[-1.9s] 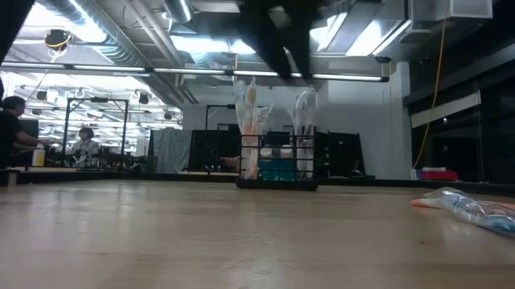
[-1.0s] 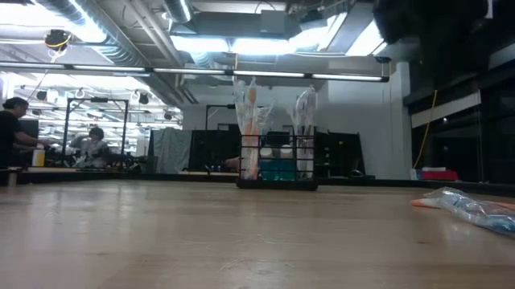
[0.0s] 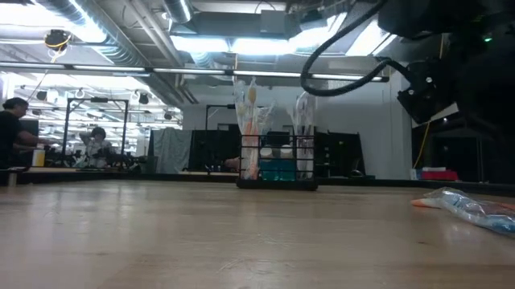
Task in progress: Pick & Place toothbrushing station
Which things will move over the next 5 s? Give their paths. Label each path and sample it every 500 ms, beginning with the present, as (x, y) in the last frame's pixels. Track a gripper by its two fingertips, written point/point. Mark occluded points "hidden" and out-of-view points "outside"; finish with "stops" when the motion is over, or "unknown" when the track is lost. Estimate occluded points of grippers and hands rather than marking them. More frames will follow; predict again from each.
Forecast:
wrapped orange toothbrush: (473, 206) (473, 206) (470, 206) (332, 191) (296, 190) (295, 190) (292, 190) (288, 190) (286, 190) (280, 175) (259, 101)
wrapped blue toothbrush: (488, 216) (488, 216) (488, 216) (440, 217) (430, 217) stops
robot's right gripper: outside outside (509, 216)/(510, 216) (325, 71)/(325, 71) (311, 52)/(311, 52) (363, 118)/(365, 120) (342, 155)/(354, 161) (333, 183)/(345, 186) (313, 176)/(325, 181) (307, 192)/(319, 196) (333, 179)/(334, 180)

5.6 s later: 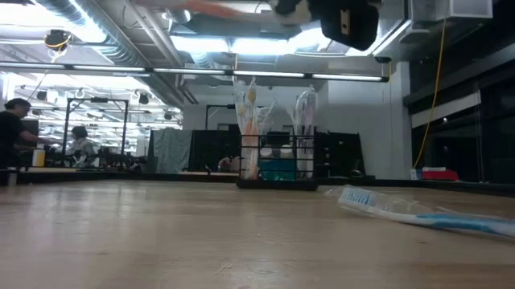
robot's left gripper: outside outside outside outside outside outside outside outside outside outside (228, 28)/(229, 26)
robot's right gripper: (280, 4)/(281, 8) outside outside outside outside outside outside outside outside outside outside

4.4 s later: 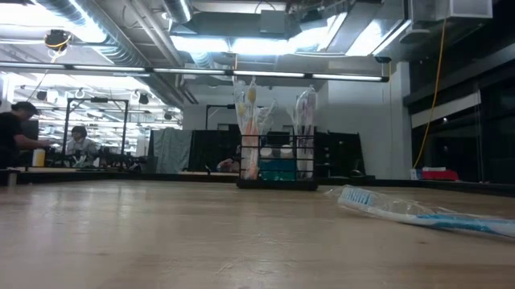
wrapped orange toothbrush: hidden hidden hidden (257, 106) (253, 100) (251, 112) (249, 119) stops
robot's left gripper: outside (222, 14)/(223, 12) (260, 75)/(261, 74) (261, 88)/(262, 87) (256, 83)/(258, 82) (254, 105)/(255, 104) (251, 120)/(253, 119) (241, 135)/(249, 132) (241, 103)/(250, 99) (236, 89)/(242, 86) (247, 82)/(253, 79)

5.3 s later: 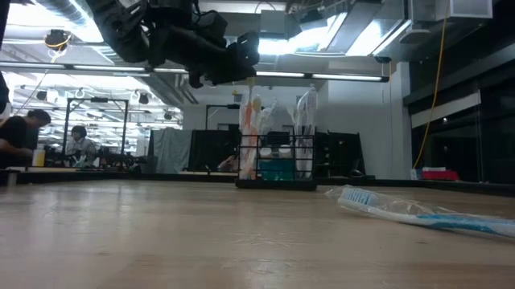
robot's left gripper: (250, 76)/(256, 73) (251, 82)/(252, 82) (251, 88)/(252, 87) (250, 93)/(250, 93) (252, 91)/(253, 91) (254, 92)/(255, 92) (254, 89)/(254, 89) (251, 76)/(252, 75) (251, 87)/(251, 87) (246, 93)/(252, 91) (246, 68)/(259, 62)

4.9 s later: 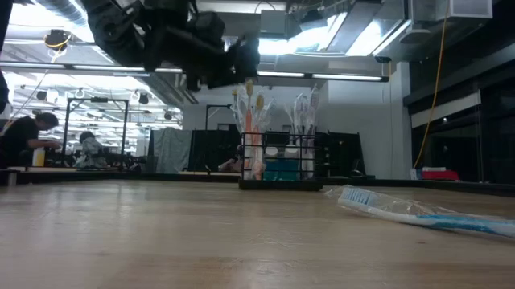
wrapped blue toothbrush: (430, 217) (430, 217) (430, 217) (428, 216) (398, 189) (302, 74) (252, 21) (248, 5) (248, 3) (246, 3) (238, 5)
robot's left gripper: (245, 84)/(258, 79) (223, 14)/(234, 7) outside outside outside outside outside outside outside outside outside
robot's right gripper: outside outside (372, 5)/(375, 16) (401, 176)/(414, 190) (362, 205)/(364, 206) (299, 57)/(300, 57) outside outside outside outside outside

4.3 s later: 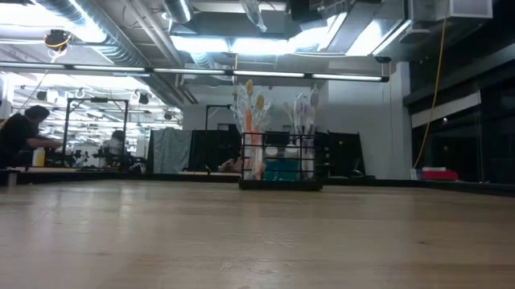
wrapped blue toothbrush: (249, 2) (241, 4) (233, 6) (229, 13) (237, 37) (246, 61) (248, 85) (245, 110) (244, 122) (244, 131) (245, 132)
robot's left gripper: outside outside outside outside (242, 6)/(242, 5) (248, 31)/(249, 31) (247, 62)/(247, 62) (253, 81)/(254, 81) (251, 98)/(252, 97) (248, 95)/(255, 91) (232, 27)/(239, 19)

